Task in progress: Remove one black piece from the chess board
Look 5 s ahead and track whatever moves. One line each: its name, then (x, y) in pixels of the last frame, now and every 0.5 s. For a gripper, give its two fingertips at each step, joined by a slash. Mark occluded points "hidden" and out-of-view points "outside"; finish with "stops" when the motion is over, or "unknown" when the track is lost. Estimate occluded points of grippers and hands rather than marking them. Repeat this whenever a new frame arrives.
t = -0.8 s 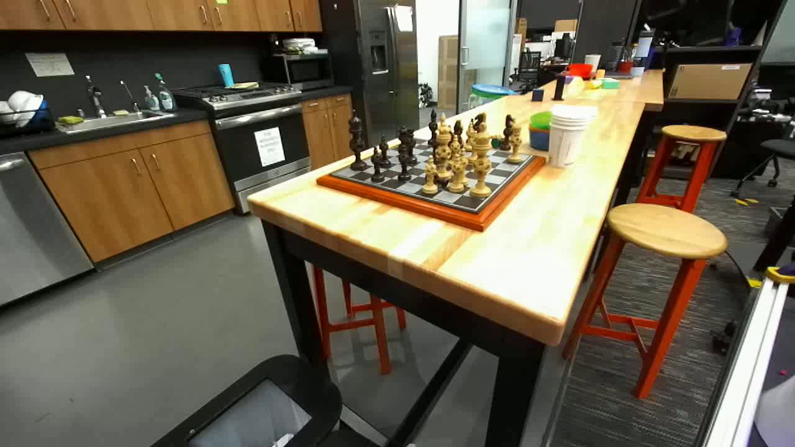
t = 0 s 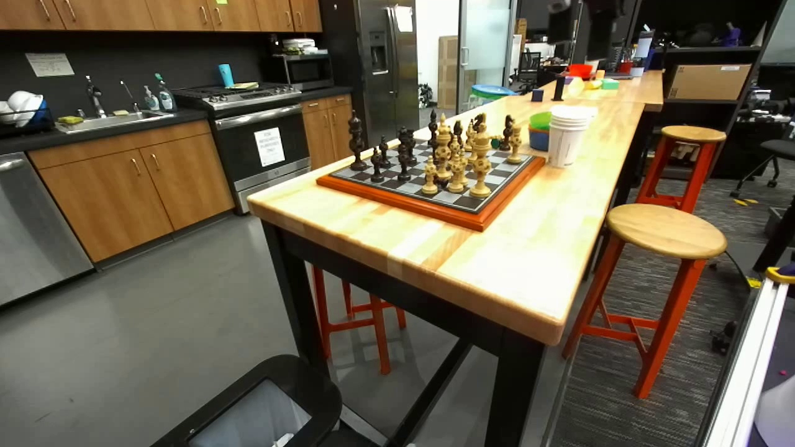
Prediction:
black chess piece: (442, 129) (442, 129) (442, 129) (442, 129) (442, 129) (442, 129) (442, 129) (442, 129) (442, 129) (440, 121) (438, 91)
gripper: (597, 63)/(563, 47) (497, 65)/(462, 65) (487, 66)/(453, 67) (451, 88)/(422, 90) (457, 99)/(432, 101) (458, 108)/(435, 109) (456, 118)/(433, 119) (455, 129)/(434, 129) (449, 135)/(442, 135) (443, 126)/(440, 126) (437, 86)/(434, 87)

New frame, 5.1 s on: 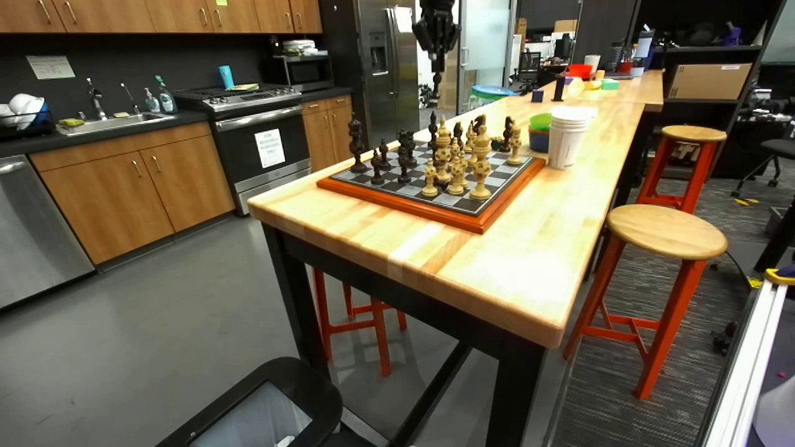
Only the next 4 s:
black chess piece: (437, 82) (454, 90) (470, 99) (478, 93) (481, 84) (491, 92) (498, 105) (500, 119) (499, 134)
gripper: (440, 73)/(437, 73) (443, 69)/(440, 69) (469, 84)/(466, 84) (483, 89)/(480, 89) (484, 77)/(481, 77) (494, 87)/(491, 87) (501, 103)/(498, 103) (502, 113)/(499, 113) (507, 105)/(490, 107)

